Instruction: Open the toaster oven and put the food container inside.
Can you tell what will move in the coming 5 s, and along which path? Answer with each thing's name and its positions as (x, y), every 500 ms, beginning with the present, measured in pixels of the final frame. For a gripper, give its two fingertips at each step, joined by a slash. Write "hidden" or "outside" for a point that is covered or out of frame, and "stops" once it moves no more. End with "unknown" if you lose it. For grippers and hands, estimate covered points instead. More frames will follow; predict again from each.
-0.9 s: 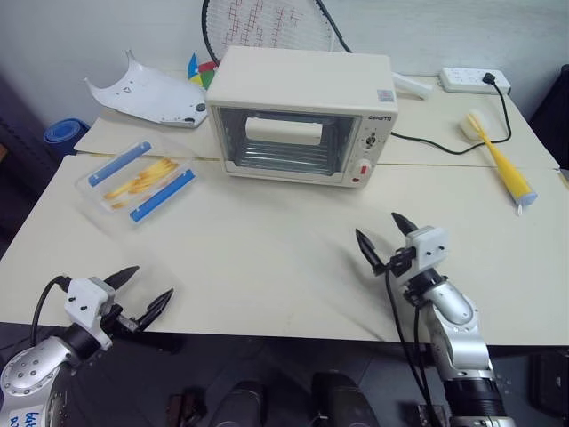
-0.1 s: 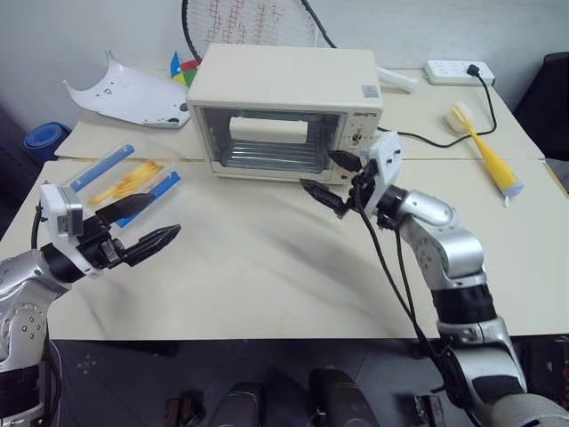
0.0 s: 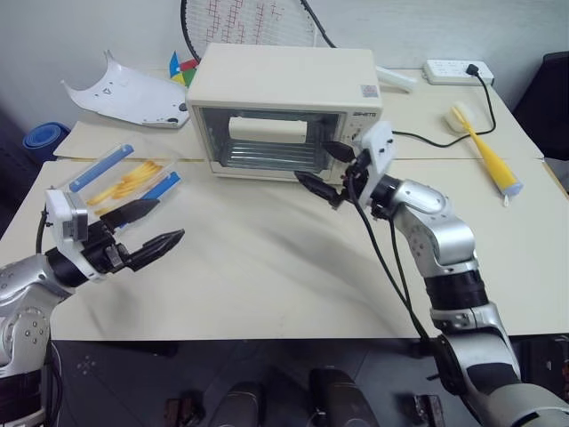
glass toaster oven door: (269, 144) (266, 167) (262, 188) (268, 203) (272, 209) (278, 209) (266, 210) (269, 210) (276, 209) (274, 210) (266, 209)
clear food container with blue clips: (124, 186) (122, 186) (120, 188) (127, 187) (131, 186) (138, 182) (125, 187) (125, 190) (155, 186) (249, 187) (261, 189)
left gripper: (160, 200)/(185, 230) (177, 166)/(192, 183) (200, 141)/(205, 145) (221, 188)/(224, 191) (131, 248)/(153, 247) (53, 266)/(84, 260) (99, 210)/(107, 214) (93, 198)/(95, 207) (106, 186)/(106, 193) (201, 181)/(201, 188) (199, 165)/(202, 170)
right gripper: (294, 172)/(321, 143) (283, 211)/(308, 176) (274, 244)/(295, 203) (330, 259)/(356, 221) (337, 251)/(361, 205) (321, 239)/(341, 188) (316, 241)/(333, 192) (318, 245)/(335, 197) (327, 253)/(344, 207) (331, 253)/(354, 209) (327, 263)/(349, 222)

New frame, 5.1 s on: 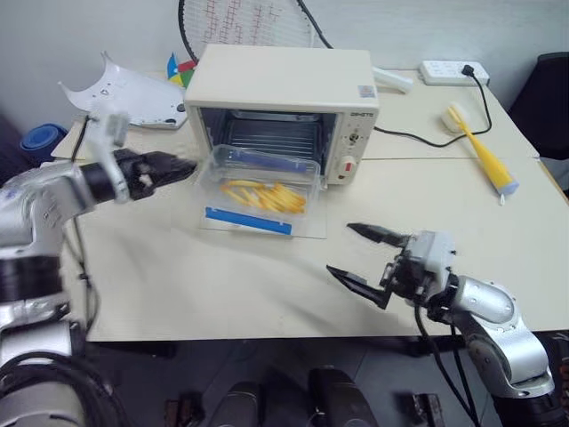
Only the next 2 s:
glass toaster oven door: (264, 209) (279, 211) (269, 209) (263, 209) (261, 210)
clear food container with blue clips: (260, 189) (276, 189) (274, 152) (265, 147) (262, 146)
left gripper: (194, 161)/(197, 166) (228, 235)/(229, 238) (240, 183)/(243, 186) (215, 198)/(224, 208) (190, 217)/(202, 238)
right gripper: (326, 266)/(347, 225) (296, 247)/(298, 244) (308, 189)/(309, 186) (331, 200)/(333, 197) (349, 222)/(350, 219)

